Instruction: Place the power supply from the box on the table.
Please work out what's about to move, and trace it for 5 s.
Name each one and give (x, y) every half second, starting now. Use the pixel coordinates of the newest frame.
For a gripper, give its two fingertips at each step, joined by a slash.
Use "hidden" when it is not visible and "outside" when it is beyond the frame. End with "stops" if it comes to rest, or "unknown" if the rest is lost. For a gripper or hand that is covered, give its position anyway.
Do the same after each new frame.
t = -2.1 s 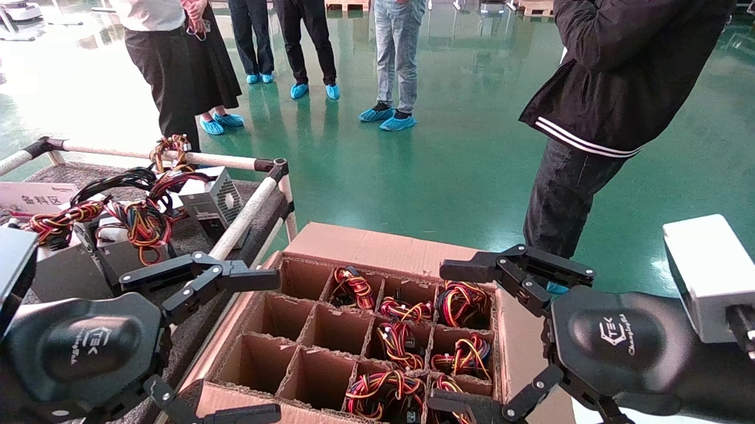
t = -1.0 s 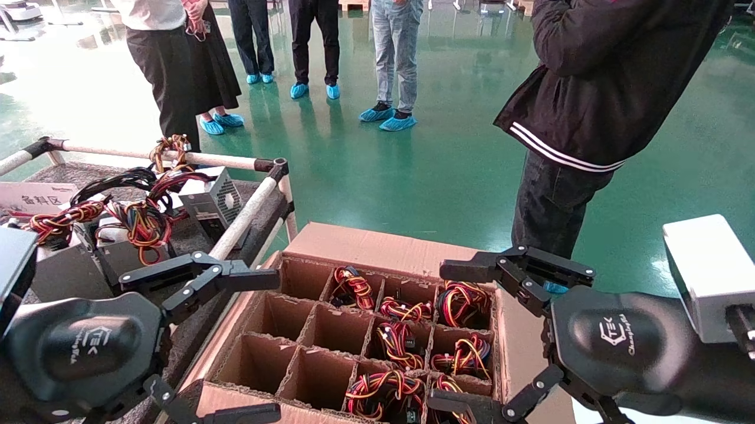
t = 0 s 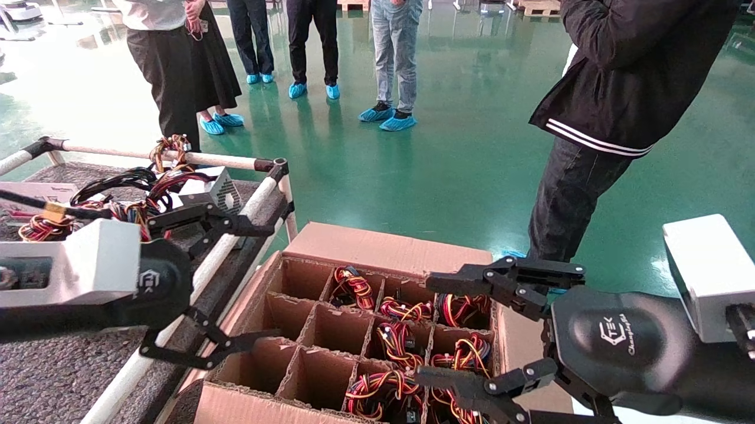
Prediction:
left gripper: (274, 231)/(281, 333) (292, 218)/(295, 309) (305, 224)/(305, 303) (315, 227)/(313, 301) (320, 227)/(318, 300) (326, 226)/(323, 299) (331, 227)/(328, 299) (335, 229)/(333, 298) (340, 231)/(338, 298) (345, 231)/(343, 297) (350, 225)/(348, 291)
right gripper: (427, 281)/(415, 376) (416, 303)/(410, 345) (414, 317)/(412, 330) stops

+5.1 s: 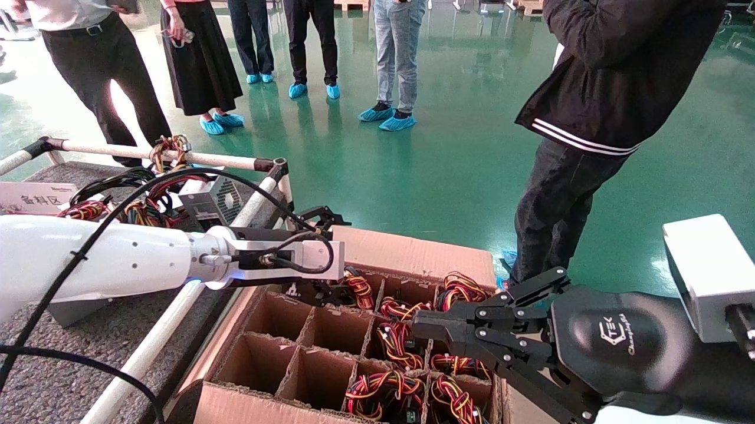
grey power supply with coloured cables: (352, 300) (352, 300) (353, 299) (356, 298) (356, 293) (355, 287) (352, 248) (350, 208) (304, 129) (222, 74) (140, 56)
left gripper: (352, 224)/(349, 290) (358, 226)/(355, 288) (363, 241)/(358, 284) (364, 258)/(360, 277) (362, 258)/(360, 269) (360, 251)/(357, 259) (354, 176)/(351, 184) (348, 101)/(345, 109) (329, 49)/(326, 58) outside outside

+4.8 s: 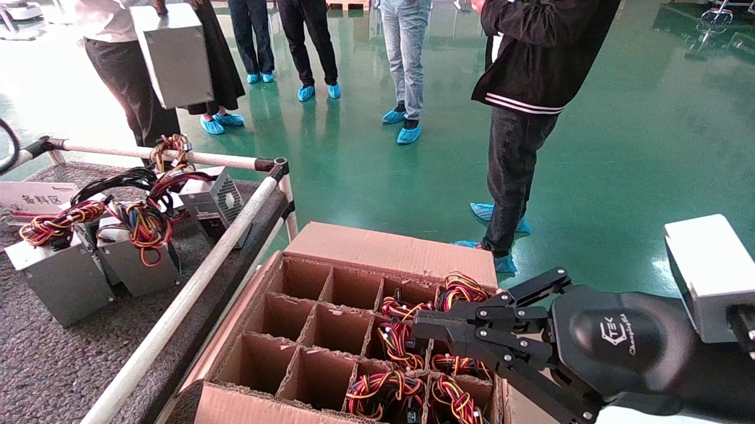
grey power supply with coloured cables: (173, 49) (95, 65) (37, 90) (7, 142) (20, 158) (34, 168) (60, 164) (67, 170) (69, 178) (54, 192) (48, 197)
left gripper: outside outside outside outside outside outside (19, 77)/(17, 85) (39, 88)/(37, 96) (39, 101)/(36, 109) (32, 120)/(31, 128) (28, 125)/(33, 137)

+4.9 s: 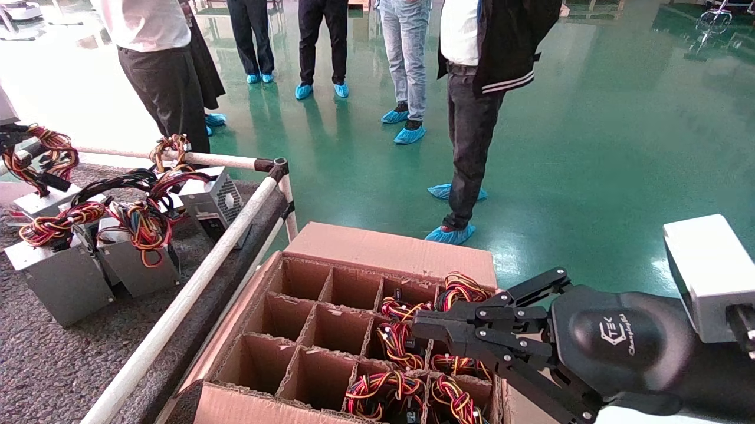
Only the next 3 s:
left gripper: (30, 127)/(32, 137) (20, 117)/(37, 141) (19, 103)/(46, 142) (23, 87)/(58, 140) (45, 69)/(81, 133) (96, 69)/(129, 134) (131, 86)/(164, 147)

